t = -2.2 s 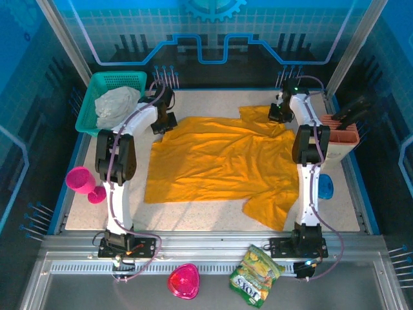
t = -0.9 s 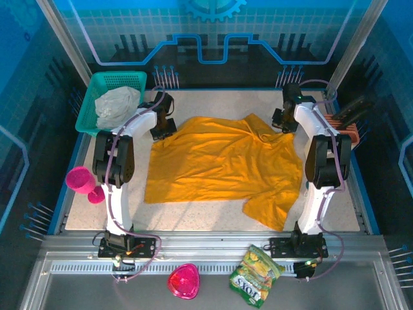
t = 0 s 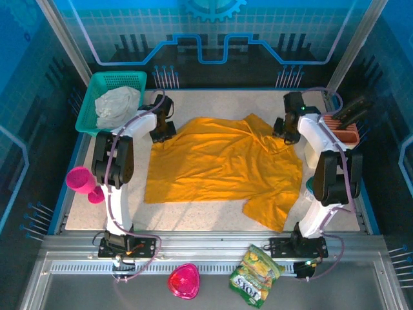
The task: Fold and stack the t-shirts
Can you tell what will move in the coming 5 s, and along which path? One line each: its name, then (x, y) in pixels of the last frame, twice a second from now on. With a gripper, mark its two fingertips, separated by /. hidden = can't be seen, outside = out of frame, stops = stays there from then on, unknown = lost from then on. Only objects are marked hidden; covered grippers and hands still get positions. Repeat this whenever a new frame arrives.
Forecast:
orange t-shirt: (230, 165) (230, 165) (230, 165) (230, 165) (230, 165) (223, 145) (250, 144) (239, 167) (226, 154) (223, 158) (221, 155)
robot's left gripper: (165, 134)/(166, 134) (165, 132)/(165, 132) (165, 132)/(165, 132) (165, 132)/(165, 132) (165, 129)/(165, 129) (145, 85)/(145, 85) (89, 100)/(89, 100) (67, 100)/(67, 100) (127, 79)/(128, 79) (161, 103)/(161, 103) (158, 96)/(158, 96)
robot's right gripper: (278, 132)/(285, 135) (277, 126)/(284, 130) (275, 129)/(282, 133) (278, 132)/(279, 133) (273, 121)/(273, 121) (291, 81)/(292, 81) (376, 99)/(377, 99) (402, 75)/(403, 75) (295, 42)/(295, 42) (258, 90)/(259, 90) (271, 86)/(271, 86)

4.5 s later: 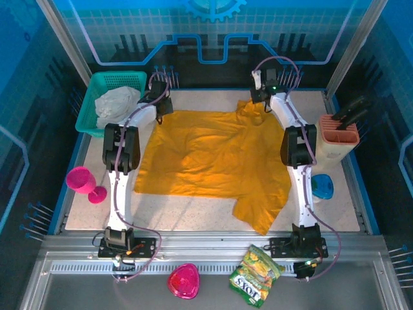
robot's left gripper: (161, 103)/(161, 103) (158, 96)/(158, 96) (156, 101)/(156, 101) (152, 102)/(152, 102) (150, 110)/(151, 110) (148, 121)/(150, 121) (135, 112)/(151, 109) (129, 107)/(146, 103) (129, 109)/(146, 105) stops
robot's right gripper: (258, 90)/(259, 90) (271, 86)/(272, 86) (272, 95)/(273, 95) (271, 112)/(271, 112) (272, 129)/(272, 129) (268, 154)/(269, 155) (256, 151)/(265, 153) (248, 138)/(255, 138) (246, 135)/(253, 135) (244, 137)/(244, 137) (231, 156)/(234, 157)

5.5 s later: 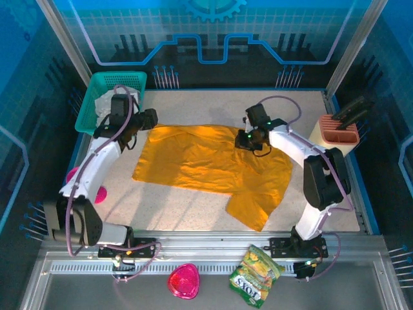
orange t-shirt: (219, 165) (219, 165) (224, 161) (235, 152) stops
robot's left gripper: (133, 113)/(149, 110) (147, 126)/(159, 124) (159, 162)/(170, 160) (178, 174)/(188, 173) (156, 125)/(168, 121) (149, 135)/(157, 131) (152, 135)/(158, 131) (154, 132)/(158, 130) (152, 133)/(156, 132) stops
robot's right gripper: (237, 143)/(241, 144) (272, 140)/(275, 141) (280, 132)/(281, 133) (280, 117)/(281, 117) (280, 115)/(284, 116) (269, 128)/(273, 130) stops

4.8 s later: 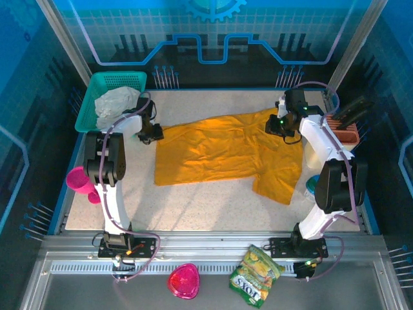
robot's left gripper: (152, 136)/(158, 134) (154, 134)/(155, 134) (155, 117)/(155, 116) (153, 90)/(154, 90) (155, 90)/(155, 90) (151, 101)/(151, 101) (156, 112)/(156, 112) (150, 121)/(150, 121) (146, 118)/(159, 121) (163, 104)/(163, 104) (166, 122)/(166, 122)
robot's right gripper: (268, 128)/(272, 129) (269, 128)/(272, 129) (258, 129)/(261, 130) (203, 145)/(206, 146) (191, 127)/(194, 128) (185, 116)/(189, 119) (183, 118)/(186, 121) (181, 120)/(184, 123) (184, 124)/(187, 126) (191, 121)/(194, 124) (221, 130)/(225, 132)

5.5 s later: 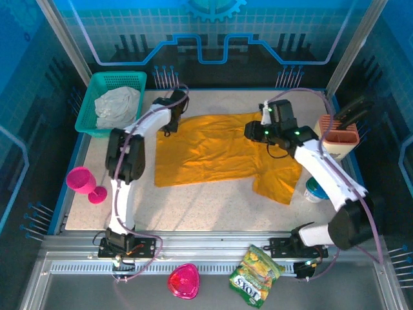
robot's left gripper: (157, 122)/(160, 122) (142, 177)/(149, 175) (150, 187)/(158, 182) (152, 184)/(158, 180) (155, 176)/(156, 176) (153, 166)/(153, 166) (154, 165)/(154, 165) (153, 161)/(153, 161) (152, 162)/(152, 162) (150, 162)/(150, 162) (146, 169)/(147, 169)
robot's right gripper: (247, 127)/(253, 129) (273, 136)/(286, 137) (268, 144)/(281, 145) (268, 145)/(280, 145) (267, 145)/(279, 145) (268, 148)/(282, 140) (271, 202)/(275, 187) (282, 212)/(282, 198) (283, 210)/(282, 197) (284, 200)/(284, 200) (276, 188)/(276, 187)

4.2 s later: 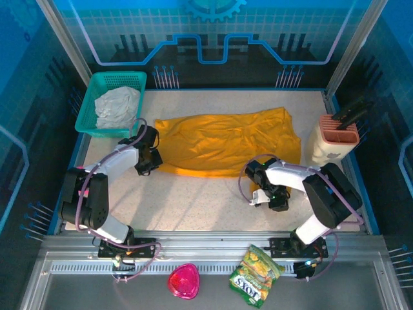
orange t-shirt: (232, 149) (231, 149) (228, 150) (225, 153) (221, 149) (220, 147) (220, 145) stops
robot's left gripper: (151, 162)/(151, 162) (149, 160)/(149, 160) (145, 174)/(145, 174) (142, 175)/(142, 175) (144, 162)/(144, 161) (142, 151)/(143, 151) (144, 146)/(144, 146) (143, 149)/(145, 148) (137, 150)/(148, 146) (125, 136)/(141, 128) (124, 145)/(140, 137)
robot's right gripper: (283, 206)/(282, 197) (282, 198)/(282, 198) (278, 188)/(278, 188) (279, 178)/(279, 178) (273, 148)/(273, 147) (270, 132)/(270, 131) (267, 123)/(267, 122) (262, 125)/(262, 125) (259, 115)/(265, 111) (257, 137)/(264, 140) (252, 144)/(261, 148)

